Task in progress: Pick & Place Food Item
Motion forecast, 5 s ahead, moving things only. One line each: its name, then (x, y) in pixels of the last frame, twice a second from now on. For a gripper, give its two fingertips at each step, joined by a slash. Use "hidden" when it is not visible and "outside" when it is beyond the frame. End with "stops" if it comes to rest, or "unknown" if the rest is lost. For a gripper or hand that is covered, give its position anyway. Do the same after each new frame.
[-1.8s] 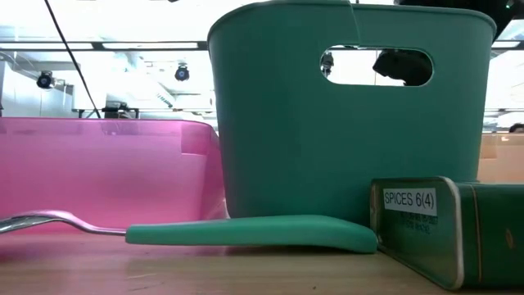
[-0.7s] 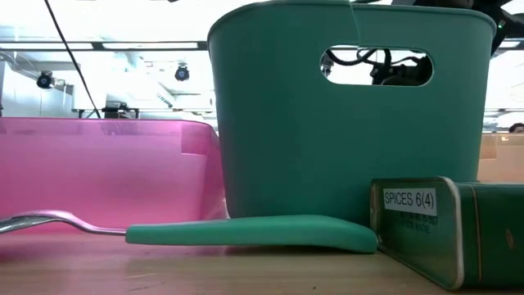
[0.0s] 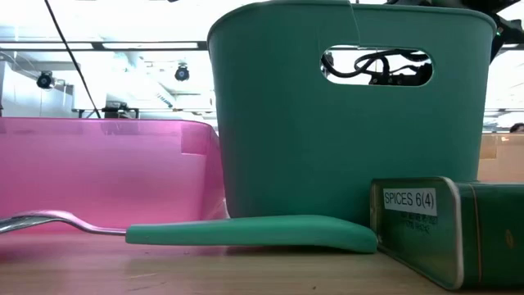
robot's left gripper: outside outside outside (206, 8)/outside (188, 46)/(210, 18) (169, 116)/(195, 118) (169, 143)/(190, 154) (167, 162)/(187, 174) (154, 174)/(170, 188) (160, 178)/(163, 181) (160, 168)/(160, 168)
robot's right gripper: (388, 178)/(389, 178) (387, 175)/(389, 176) (382, 173)/(392, 174) (380, 148)/(390, 149) (381, 96)/(390, 102) (395, 63)/(405, 76) (404, 64)/(414, 78) stops

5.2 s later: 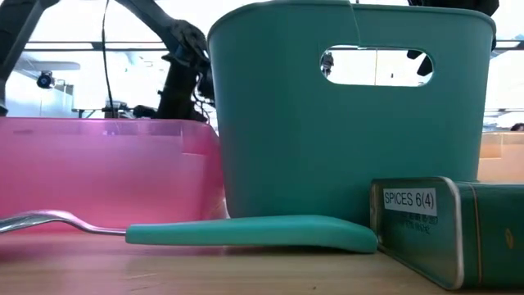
yellow snack bag: hidden (163, 144) (183, 82) (212, 63) (241, 45) (270, 26) (280, 23) hidden hidden hidden hidden
robot's left gripper: (159, 157)/(159, 157) (162, 112)/(162, 112) (183, 54)/(183, 54) (210, 10)/(210, 10) outside outside outside outside outside outside outside
robot's right gripper: (406, 62)/(416, 76) (402, 58)/(411, 73) (348, 24)/(358, 45) (328, 16)/(336, 37) outside/(323, 19) outside/(316, 11) outside/(295, 9) outside outside outside outside

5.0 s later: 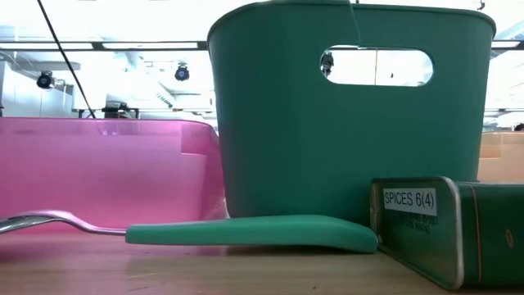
robot's right gripper: outside outside outside outside outside outside outside outside outside outside (371, 25)/(371, 26)

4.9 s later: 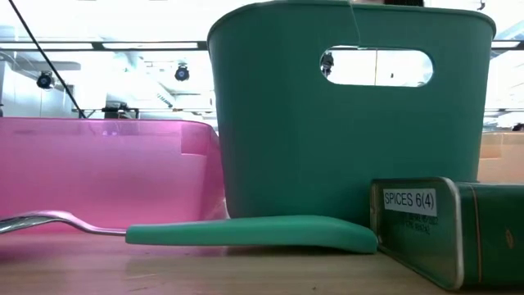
yellow snack bag: (381, 10) (426, 50) (462, 77) (485, 90) (501, 114) (501, 142) (501, 159) hidden hidden hidden hidden
robot's right gripper: (358, 13)/(358, 14) (421, 47)/(422, 48) (445, 63)/(445, 64) (459, 52)/(459, 53) (471, 84)/(470, 84) (456, 115)/(455, 115) (430, 137)/(429, 137) (423, 147)/(422, 147) (418, 153)/(413, 153) (421, 154)/(390, 153) (417, 136)/(390, 136)

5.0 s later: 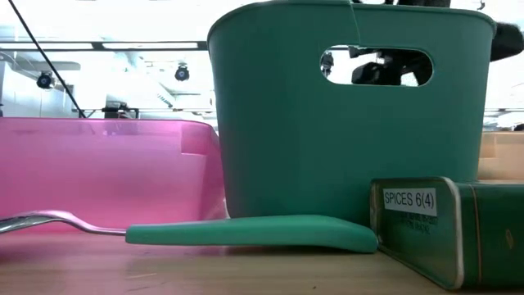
robot's left gripper: outside outside outside outside outside (163, 44)/(173, 27) (125, 34)/(126, 8) outside outside outside outside
robot's right gripper: (417, 136)/(390, 136) (434, 144)/(433, 144) (431, 163)/(430, 163) (432, 172)/(432, 172) (397, 87)/(397, 87) (390, 76)/(390, 76) (388, 98)/(386, 104) (376, 70)/(374, 83) (373, 65)/(372, 78) stops

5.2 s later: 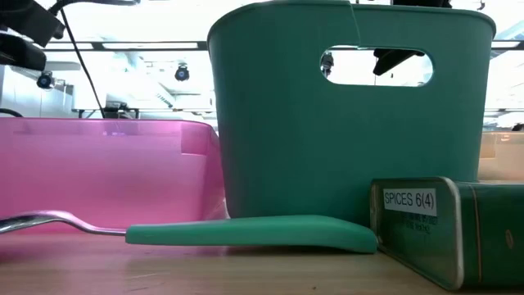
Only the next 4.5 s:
red snack bag: hidden hidden (2, 57) (96, 13) (196, 11) (235, 15) hidden hidden hidden hidden
robot's left gripper: outside outside outside outside outside (220, 5)/(220, 5) (248, 19)/(248, 19) (254, 48)/(254, 48) (245, 67)/(245, 67) (250, 78)/(250, 78)
robot's right gripper: (372, 62)/(373, 77) (373, 62)/(373, 77) (373, 63)/(373, 78) (375, 69)/(379, 82) (389, 73)/(395, 84) (401, 55)/(411, 70) (398, 54)/(409, 68) (393, 46)/(408, 62) stops

